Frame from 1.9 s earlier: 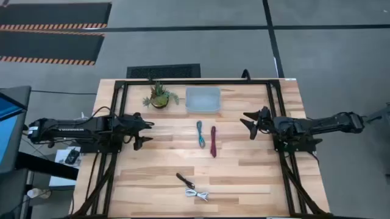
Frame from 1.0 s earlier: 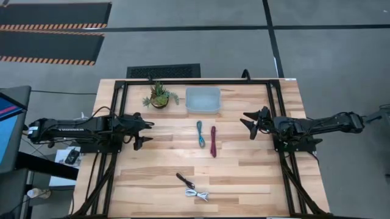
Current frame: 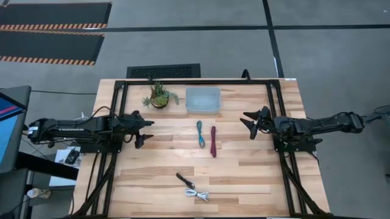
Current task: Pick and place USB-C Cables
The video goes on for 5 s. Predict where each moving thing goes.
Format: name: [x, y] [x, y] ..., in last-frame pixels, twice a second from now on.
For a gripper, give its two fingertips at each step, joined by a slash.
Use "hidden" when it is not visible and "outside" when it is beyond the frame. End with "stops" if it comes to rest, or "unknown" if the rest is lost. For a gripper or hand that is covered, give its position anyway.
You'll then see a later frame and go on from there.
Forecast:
robot's left gripper: [152, 126]/[154, 135] [151, 125]/[153, 135] [154, 123]/[157, 131] [154, 105]/[159, 110] [153, 102]/[158, 108] [155, 103]/[159, 111] [155, 104]/[159, 110] [157, 106]/[162, 112] [158, 103]/[162, 109] [158, 103]/[162, 110] [167, 111]/[170, 118]
robot's right gripper: [240, 119]/[243, 113] [240, 118]/[243, 113] [240, 117]/[243, 113] [241, 113]/[243, 107] [230, 114]/[234, 107] [229, 126]/[234, 122] [217, 134]/[225, 129] [209, 134]/[217, 129] stops

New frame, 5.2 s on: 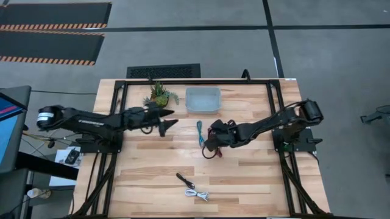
teal bundled cable: [200, 134] [200, 134] [200, 134] [200, 134] [200, 134] [200, 134] hidden hidden [197, 134] [193, 114] [191, 107]
robot's left gripper: [176, 112]/[179, 120] [189, 119]/[196, 126] [194, 123]/[201, 130] [194, 124]/[201, 131] [195, 124]/[202, 131] [196, 126]/[204, 132] [198, 129]/[204, 135] [198, 131]/[199, 133] [197, 132]/[197, 132] [192, 113]/[192, 113] [186, 100]/[186, 100]
robot's right gripper: [209, 135]/[217, 129] [220, 129]/[228, 123] [222, 129]/[230, 123] [222, 129]/[230, 123] [222, 129]/[230, 123] [222, 130]/[230, 124] [222, 130]/[230, 124] [222, 130]/[230, 124] [222, 130]/[230, 124] [225, 122]/[232, 114] [224, 114]/[226, 102]

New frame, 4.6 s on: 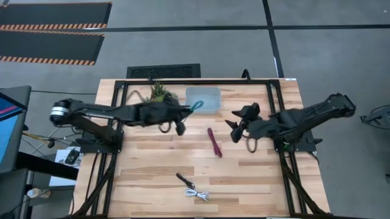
teal bundled cable: [193, 109] [191, 107] [190, 105] [193, 106] [195, 107] [197, 104] [200, 99] [207, 92] hidden hidden hidden
robot's left gripper: [191, 110]/[191, 110] [185, 100]/[185, 100] [193, 103]/[193, 104] [198, 105]/[198, 106] [198, 105]/[198, 106] [198, 104]/[198, 104] [198, 105]/[199, 112] [197, 107]/[198, 114] [190, 104]/[191, 112] [182, 100]/[183, 108] [182, 100]/[183, 107]
robot's right gripper: [225, 120]/[232, 111] [223, 111]/[225, 100] [210, 106]/[211, 95] [197, 108]/[198, 95] [194, 105]/[195, 97] [195, 100]/[195, 100] [202, 87]/[202, 87] [203, 81]/[204, 81] [201, 92]/[201, 92] [206, 96]/[206, 96] [206, 99]/[207, 98]

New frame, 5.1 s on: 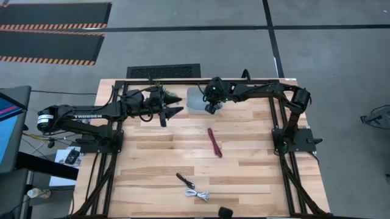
robot's left gripper: [182, 99]/[183, 107] [182, 99]/[183, 107] [181, 99]/[183, 107] [181, 99]/[183, 107] [181, 100]/[183, 108] [179, 107]/[182, 115] [174, 138]/[172, 147] [175, 144]/[172, 153] [178, 152]/[174, 161] [181, 172]/[175, 179] [183, 171]/[177, 179]
robot's right gripper: [206, 99]/[207, 99] [203, 104]/[203, 103] [202, 105]/[203, 103] [200, 105]/[202, 100] [195, 96]/[198, 91] [205, 91]/[208, 85] [233, 91]/[236, 85] [255, 113]/[258, 104] [246, 132]/[249, 125] [237, 134]/[241, 127] [216, 128]/[217, 121]

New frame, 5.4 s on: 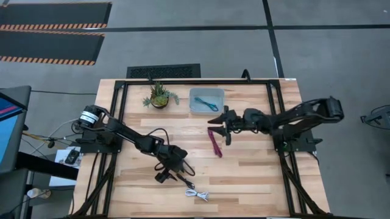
black bundled cable: [185, 181] [185, 181] [186, 182] [186, 171] [191, 146] [188, 119] [184, 105] [194, 102] [196, 96] [194, 94] [192, 93]
robot's left gripper: [184, 173]/[178, 180] [182, 173]/[178, 178] [180, 175]/[180, 175] [180, 167]/[180, 167] [183, 146]/[183, 146] [182, 120]/[182, 120] [181, 112]/[181, 112] [195, 111]/[195, 111] [192, 101]/[192, 101] stops
robot's right gripper: [208, 128]/[208, 122] [207, 129]/[207, 123] [207, 128]/[207, 122] [207, 124]/[207, 120] [206, 121]/[206, 116] [205, 117]/[206, 112] [205, 112]/[206, 107] [205, 110]/[206, 104] [201, 103]/[203, 94] [198, 97]/[199, 88] [195, 98]/[196, 90]

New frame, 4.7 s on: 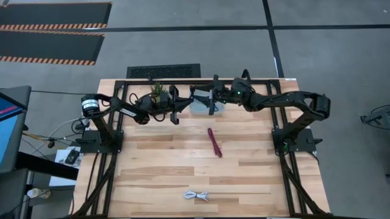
black bundled cable: [193, 93] [192, 94] [192, 94] [192, 94] [194, 94] [198, 93] [199, 93] [201, 88] [206, 84] [206, 92] [206, 95]
robot's left gripper: [193, 101]/[193, 101] [193, 101]/[193, 101] [193, 101]/[193, 101] [193, 101]/[193, 101] [194, 101]/[194, 101] [199, 101]/[199, 101] [198, 100]/[198, 100] [198, 97]/[198, 102] [198, 102]/[198, 108] stops
robot's right gripper: [193, 97]/[194, 89] [198, 99]/[199, 90] [197, 101]/[197, 92] [195, 100]/[195, 91] [195, 100]/[195, 91] [195, 99]/[195, 91] [195, 94]/[195, 94] [197, 89]/[197, 89] [205, 84]/[205, 84] [204, 96]/[204, 96] [204, 98]/[204, 98]

